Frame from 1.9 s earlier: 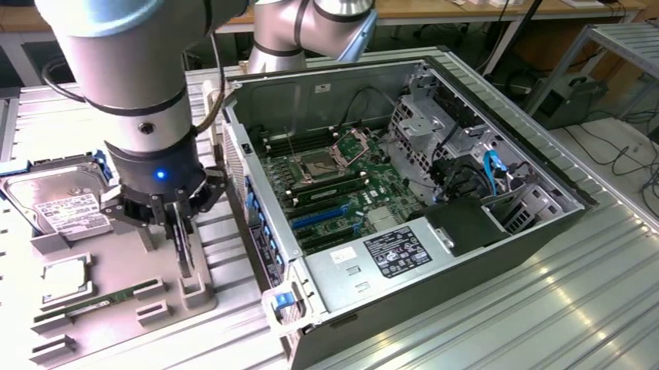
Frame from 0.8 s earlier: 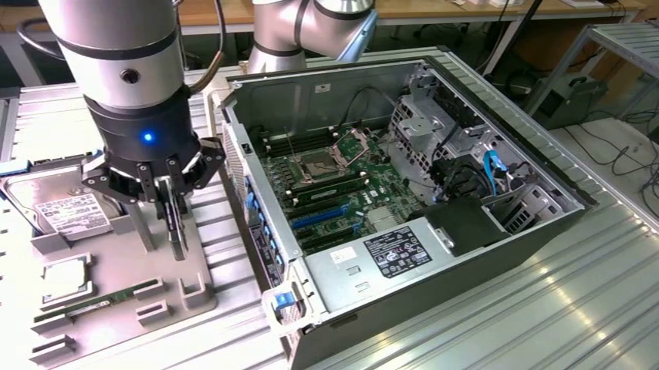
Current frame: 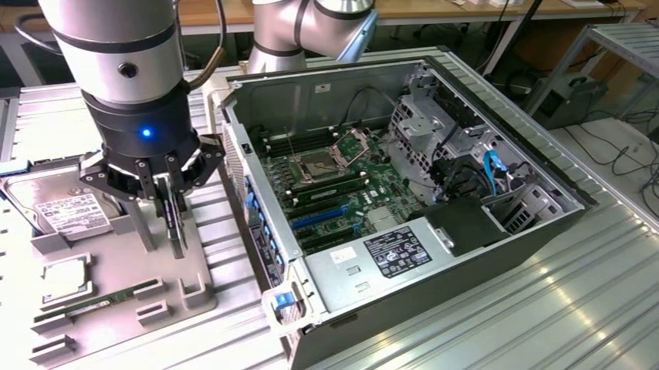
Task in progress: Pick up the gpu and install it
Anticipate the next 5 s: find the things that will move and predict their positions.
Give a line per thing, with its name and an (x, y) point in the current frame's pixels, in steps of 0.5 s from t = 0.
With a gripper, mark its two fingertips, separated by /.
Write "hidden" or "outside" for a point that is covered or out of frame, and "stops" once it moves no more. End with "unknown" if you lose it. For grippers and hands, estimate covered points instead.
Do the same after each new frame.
graphics card: (172, 218) (171, 216) (170, 213) (170, 211) (169, 209) (168, 207) (167, 205) (167, 203) (166, 200) (165, 197) (164, 194)
gripper: (181, 207)/(165, 211) (180, 205)/(164, 208) (179, 202)/(163, 206) (179, 200)/(162, 204) (178, 199)/(162, 202) (178, 197)/(161, 201) (177, 195)/(161, 199) (177, 193)/(160, 197) (176, 191)/(159, 194) (175, 187)/(157, 190) (174, 184)/(156, 188)

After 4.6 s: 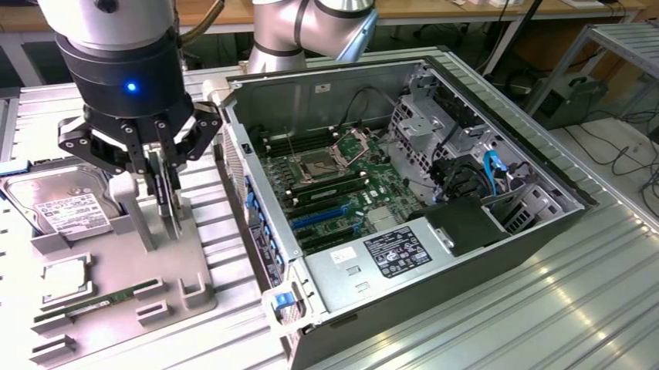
graphics card: (165, 196) (164, 194) (163, 191) (162, 189) (162, 186) (160, 183) (159, 179) (158, 175) (156, 172) (155, 169) (155, 165)
gripper: (174, 186)/(157, 190) (174, 183)/(156, 187) (173, 181)/(155, 185) (172, 179)/(154, 183) (172, 177)/(154, 180) (171, 174)/(153, 178) (170, 171)/(151, 175) (169, 168)/(150, 171) (168, 164)/(149, 168) (167, 161)/(148, 165) (166, 159)/(147, 162)

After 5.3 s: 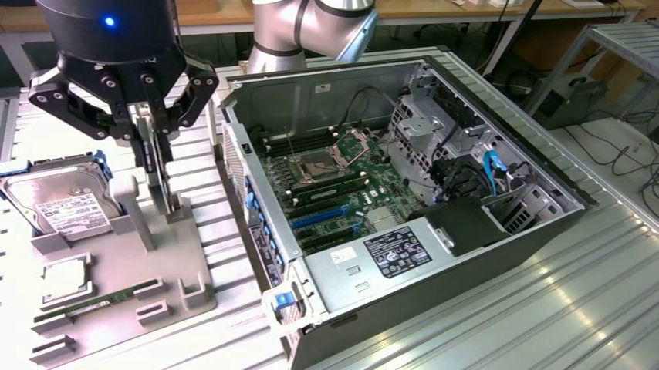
graphics card: (154, 163) (153, 161) (153, 157) (152, 154) (150, 150) (148, 145) (147, 143) (147, 143) (151, 142) (157, 142) (162, 141)
gripper: (166, 158)/(147, 161) (165, 156)/(146, 160) (165, 154)/(145, 158) (164, 151)/(144, 155) (163, 148)/(143, 151) (161, 143)/(141, 146) (161, 142)/(141, 146) (161, 142)/(141, 145) (165, 141)/(144, 145) (170, 140)/(150, 144) (176, 139)/(156, 143)

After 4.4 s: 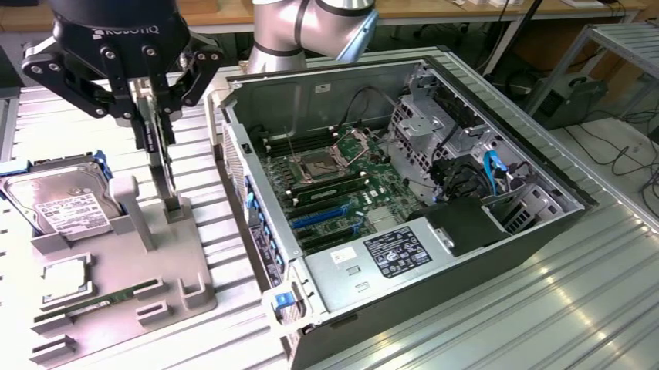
graphics card: (155, 142) (161, 141) (166, 140) (172, 139) (177, 138) (183, 136) (187, 136) (191, 135) (195, 134) (198, 134) (201, 133)
gripper: (169, 141)/(149, 144) (175, 140)/(155, 143) (179, 139)/(160, 142) (184, 138)/(164, 141) (188, 137)/(169, 140) (192, 137)/(173, 140) (196, 136)/(177, 139) (199, 135)/(180, 139) (202, 135)/(183, 138) (205, 134)/(186, 137) (209, 134)/(190, 137)

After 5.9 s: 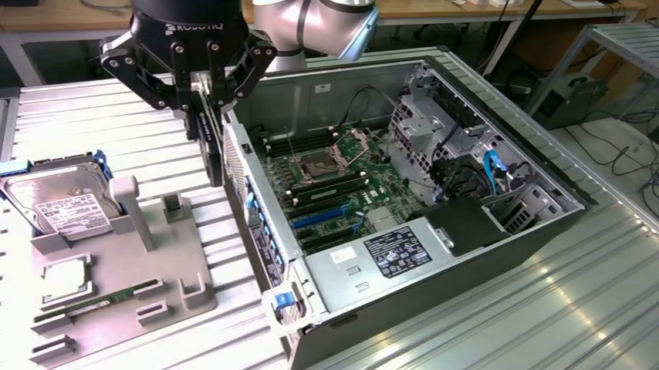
graphics card: (208, 132) (213, 131) (218, 130) (222, 129) (227, 129) (232, 128) (238, 127) (242, 126) (246, 126) (250, 125) (255, 125)
gripper: (215, 133)/(197, 135) (220, 132)/(202, 135) (225, 131)/(207, 134) (229, 130)/(211, 133) (233, 130)/(215, 132) (237, 129)/(220, 132) (242, 128)/(225, 131) (245, 127)/(228, 130) (250, 127)/(233, 129) (253, 126)/(237, 129) (257, 125)/(241, 128)

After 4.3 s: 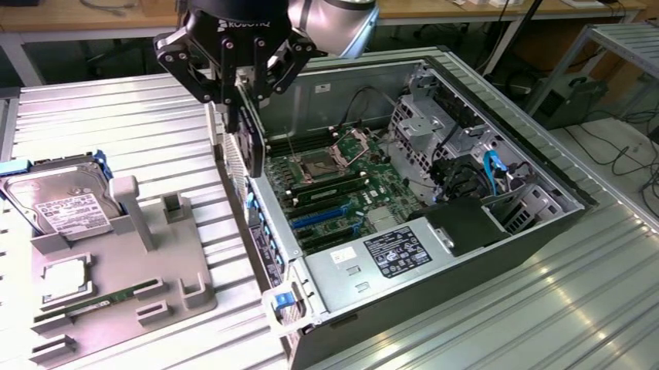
graphics card: (248, 125) (253, 125) (258, 125) (264, 124) (270, 124) (275, 123) (279, 122) (284, 121) (288, 120) (292, 120) (296, 119)
gripper: (252, 126)/(235, 129) (256, 125)/(239, 128) (260, 125)/(243, 127) (265, 124)/(249, 126) (270, 123)/(254, 126) (274, 122)/(258, 125) (279, 121)/(263, 124) (283, 121)/(267, 123) (287, 120)/(271, 123) (290, 119)/(275, 122) (295, 119)/(280, 121)

